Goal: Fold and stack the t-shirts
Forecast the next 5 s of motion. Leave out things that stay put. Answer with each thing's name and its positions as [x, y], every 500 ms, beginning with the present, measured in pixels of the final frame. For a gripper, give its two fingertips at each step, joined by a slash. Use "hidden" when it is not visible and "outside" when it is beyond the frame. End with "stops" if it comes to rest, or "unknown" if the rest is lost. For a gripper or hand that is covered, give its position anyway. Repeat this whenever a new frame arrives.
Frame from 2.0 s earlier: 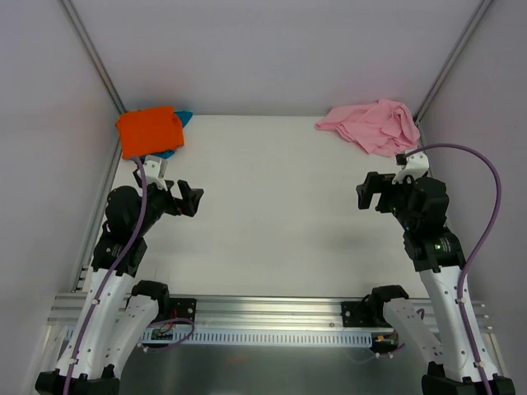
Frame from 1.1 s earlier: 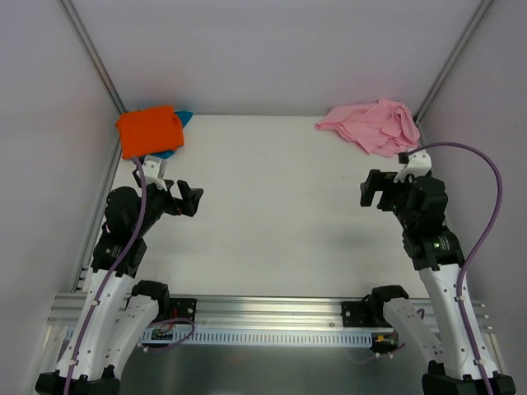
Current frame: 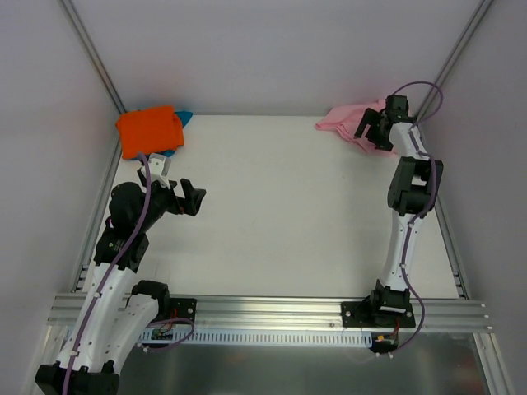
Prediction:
pink t-shirt: [374, 126] [371, 126] [381, 136] [352, 209] [322, 216] [314, 218] stops
robot's left gripper: [177, 182]/[205, 190] [177, 182]/[205, 190] [175, 180]/[204, 189] [175, 180]/[203, 189] [175, 180]/[203, 189] [175, 181]/[204, 189] [182, 198]/[208, 201] [196, 221]/[221, 220] [196, 219]/[221, 218] [196, 219]/[220, 218] [208, 230]/[231, 230]
robot's right gripper: [356, 138]/[376, 147] [362, 149]/[362, 149] [417, 73]/[417, 73] [344, 135]/[344, 135] [254, 164]/[254, 164] [255, 187]/[278, 176] [326, 208]/[355, 207] [320, 237]/[346, 238] [334, 251]/[360, 256] [346, 267]/[346, 267] [342, 263]/[342, 263]

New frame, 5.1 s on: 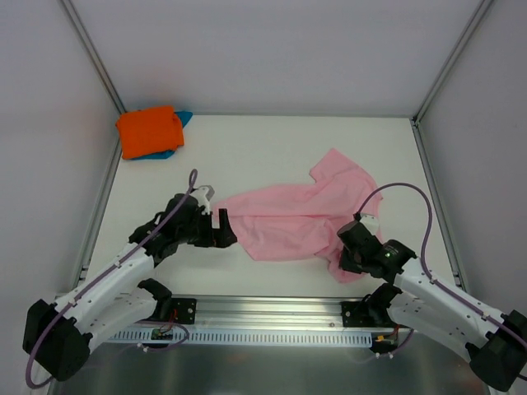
pink t-shirt: [312, 218] [312, 218] [312, 218] [312, 218] [312, 218] [313, 217] [313, 216] [310, 214] [306, 214] [303, 215] [301, 216]
robot's left gripper: [212, 236]/[236, 238] [235, 244]/[260, 258] [258, 244]/[272, 252] [255, 243]/[256, 244] [258, 248]/[280, 261] [273, 259]/[278, 262] [257, 253]/[258, 254] [217, 215]/[218, 215] [184, 189]/[216, 194] [205, 219]/[235, 225] [211, 230]/[240, 233]

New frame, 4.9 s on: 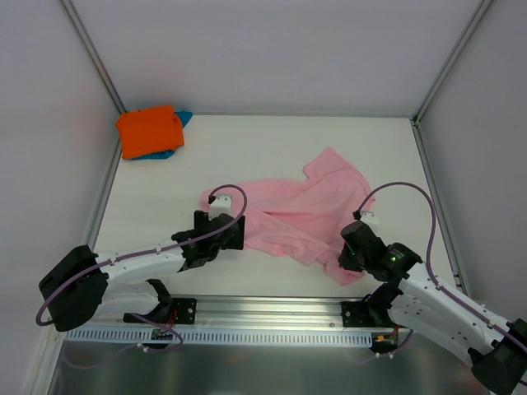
pink t-shirt: [301, 216] [301, 216] [301, 216] [301, 216] [309, 212] [328, 227] [367, 264] [359, 268] [359, 256] [356, 241] [355, 233]
robot's left gripper: [211, 229]/[239, 233] [214, 227]/[241, 229] [224, 224]/[236, 225] [232, 222]/[233, 223] [213, 193]/[214, 193] [192, 198]/[193, 198] [149, 197]/[150, 197] [245, 218]/[246, 219] [267, 229]/[268, 229] [264, 236]/[264, 236] [297, 238]/[309, 243]
robot's right gripper: [341, 259]/[341, 259] [341, 259]/[341, 259] [342, 260]/[342, 260] [343, 261]/[343, 261] [357, 234]/[357, 234] [405, 224]/[405, 224] [436, 230]/[436, 230] [379, 227]/[379, 227] [357, 190]/[357, 190] [360, 157]/[360, 157] [359, 173]/[359, 173]

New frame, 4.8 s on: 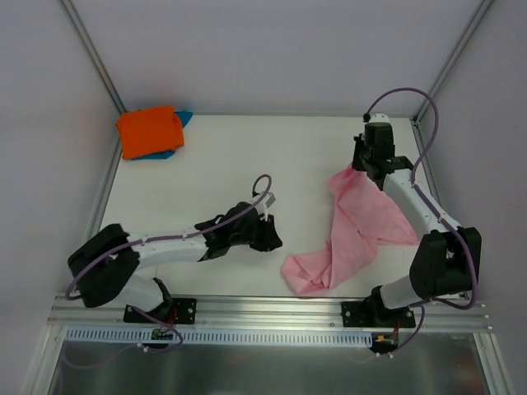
pink t-shirt: [355, 233] [355, 234] [356, 233] [357, 233] [357, 233] [357, 233] [357, 233] [357, 233] [357, 233] [346, 235] [332, 237]
robot's left gripper: [279, 242]/[282, 243] [312, 236]/[324, 240] [323, 237]/[333, 240] [324, 238]/[334, 242] [319, 238]/[329, 243] [325, 238]/[330, 239] [326, 239]/[327, 240] [326, 239]/[331, 241] [326, 241]/[331, 243] [328, 246]/[329, 246] [304, 243]/[305, 243]
robot's right gripper: [359, 160]/[359, 160] [362, 170]/[362, 170] [365, 169]/[365, 169] stops

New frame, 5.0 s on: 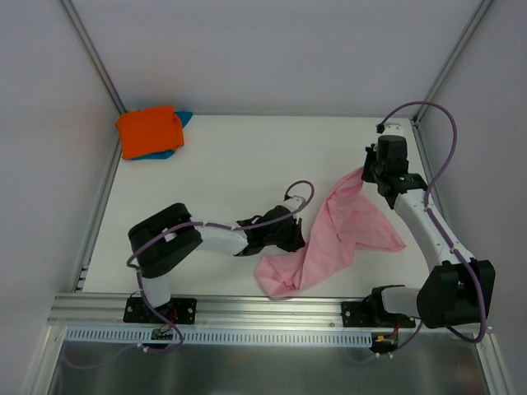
pink t-shirt: [333, 238] [323, 226] [314, 215] stops
robot's left gripper: [304, 243]/[304, 243] [278, 214]/[279, 214] [267, 213]/[276, 216] [267, 214]/[277, 218] [271, 215]/[281, 219] [274, 211]/[284, 214] [275, 212]/[284, 216] [274, 209]/[283, 212] stops

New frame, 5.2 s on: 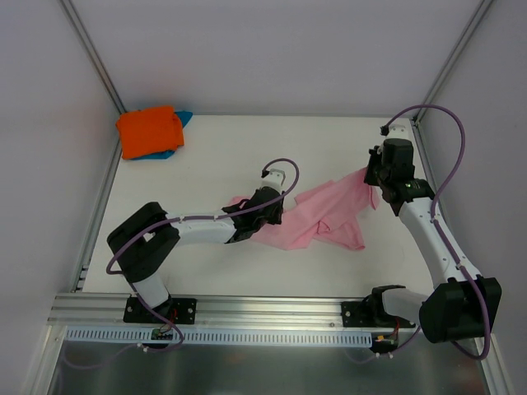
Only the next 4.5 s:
pink t-shirt: [313, 214] [312, 210] [309, 198] [303, 199] [299, 206] stops
robot's left gripper: [277, 207]/[282, 209] [279, 206]/[280, 207] [261, 180]/[262, 180] [249, 185]/[250, 185] [231, 186]/[260, 192] [257, 199]/[280, 204] [269, 203]/[289, 207] stops

